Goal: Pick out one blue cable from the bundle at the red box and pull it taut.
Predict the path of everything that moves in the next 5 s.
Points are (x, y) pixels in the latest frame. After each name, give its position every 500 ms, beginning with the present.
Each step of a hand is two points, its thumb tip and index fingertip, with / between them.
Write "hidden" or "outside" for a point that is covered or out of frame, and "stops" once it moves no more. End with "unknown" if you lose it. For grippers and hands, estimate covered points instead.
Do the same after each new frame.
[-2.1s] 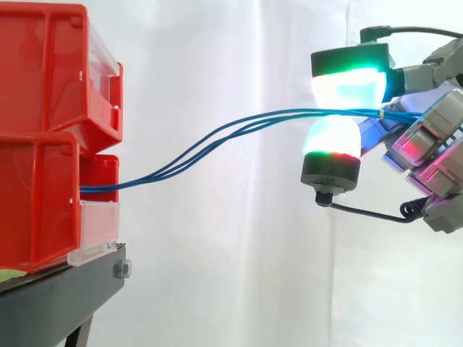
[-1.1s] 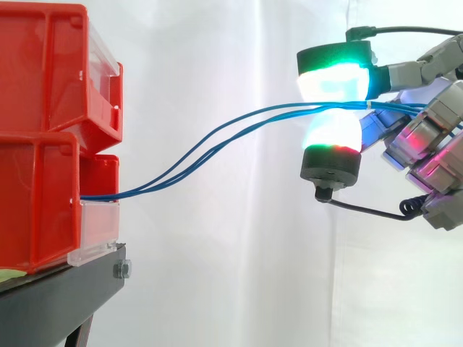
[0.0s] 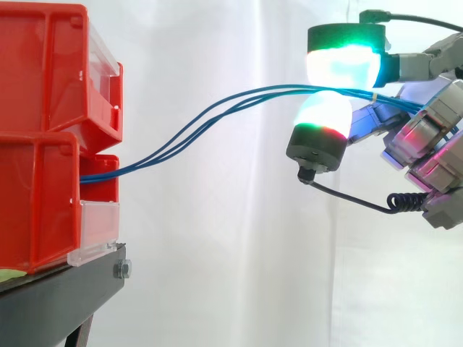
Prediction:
bundle of blue cables: (247, 101) (248, 90) (257, 127) (255, 119) (257, 130) (259, 141) (257, 135) (257, 120) (261, 122) (267, 132) (269, 144)
robot hand: (325, 83)/(328, 95) (326, 70)/(329, 84) (331, 105)/(335, 126) (329, 95)/(336, 119) (331, 108)/(339, 129) (333, 121)/(342, 138) (330, 119)/(338, 133) (331, 109)/(335, 122) (335, 110)/(341, 126) (340, 118)/(350, 135) (346, 129)/(363, 145)

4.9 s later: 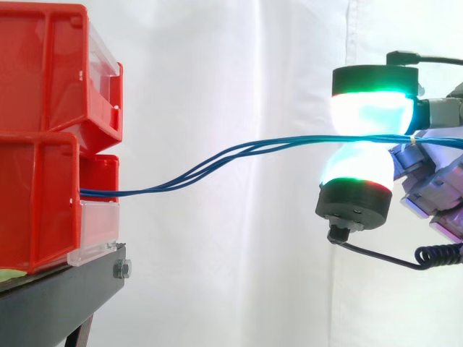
bundle of blue cables: (270, 145) (268, 142) (280, 83) (290, 115) (305, 138) (317, 146) (313, 151) (302, 159) (285, 157) (273, 149) (271, 128)
robot hand: (349, 129)/(364, 146) (337, 127)/(357, 140) (292, 75)/(304, 85) (291, 109)/(299, 125) (282, 131)/(284, 149) (267, 135)/(268, 153) (265, 141)/(268, 161) (284, 155)/(290, 185) (321, 164)/(332, 194) (335, 156)/(344, 186) (342, 124)/(343, 156)

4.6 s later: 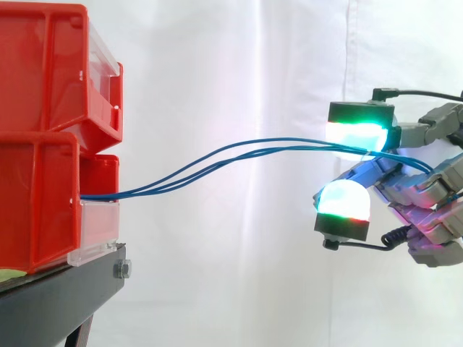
bundle of blue cables: (271, 147) (271, 123) (274, 96) (279, 77) (280, 80) (284, 83) (288, 85) (290, 87) (290, 87) (292, 93) (293, 98)
robot hand: (337, 154)/(345, 184) (343, 117)/(342, 149) (339, 83)/(330, 110) (325, 68)/(314, 84) (324, 76)/(314, 88) (326, 82)/(318, 93) (328, 88)/(322, 99) (335, 96)/(325, 102) (348, 106)/(329, 102) (353, 103)/(328, 106) (342, 96)/(325, 109)

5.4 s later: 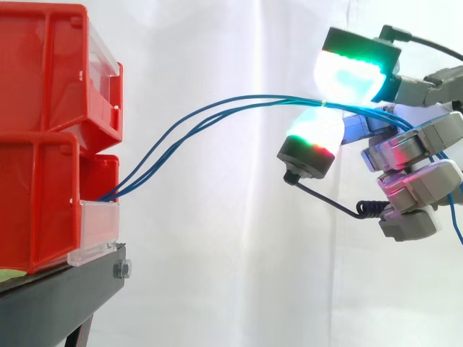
bundle of blue cables: (293, 100) (289, 99) (289, 85) (290, 87) (294, 93) (294, 97) (293, 96) (292, 96) (291, 98) (291, 95) (292, 98)
robot hand: (327, 93)/(323, 110) (329, 98)/(326, 111) (330, 87)/(328, 100) (341, 95)/(324, 101) (346, 99)/(318, 105) (331, 85)/(318, 107) (328, 92)/(320, 107) (331, 98)/(322, 109) (341, 104)/(324, 112) (352, 112)/(326, 109) (349, 110)/(326, 108)

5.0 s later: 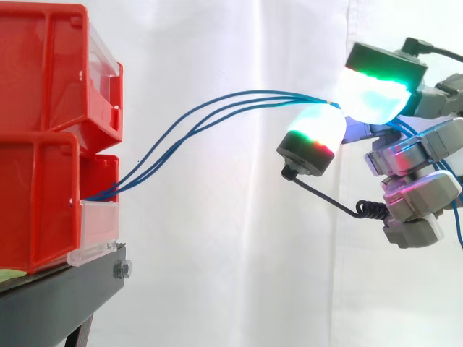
bundle of blue cables: (292, 98) (297, 100) (295, 101) (293, 99) (294, 92) (300, 92) (299, 92) (306, 94) (307, 98) (305, 102) (302, 101)
robot hand: (349, 110)/(326, 108) (337, 96)/(326, 108) (325, 87)/(325, 110) (325, 95)/(326, 108) (328, 91)/(327, 104) (330, 92)/(326, 105) (342, 99)/(325, 106) (358, 109)/(323, 106) (347, 105)/(322, 109) (334, 101)/(321, 111) (341, 111)/(322, 113)

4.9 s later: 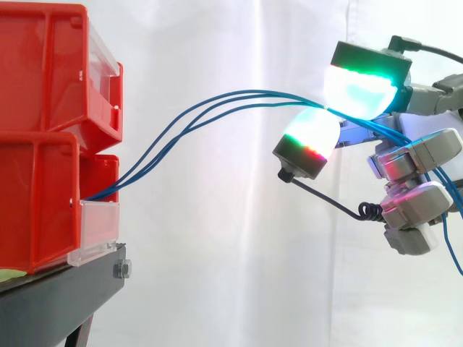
bundle of blue cables: (300, 100) (308, 104) (305, 105) (301, 104) (297, 99) (305, 100) (304, 100) (302, 98) (302, 94) (306, 87) (305, 85)
robot hand: (336, 106)/(321, 112) (364, 129)/(325, 115) (346, 111)/(320, 115) (332, 98)/(317, 115) (333, 106)/(316, 112) (338, 101)/(318, 110) (329, 100)/(321, 110) (329, 101)/(324, 109) (333, 98)/(325, 107) (351, 113)/(327, 99) (351, 104)/(325, 96)

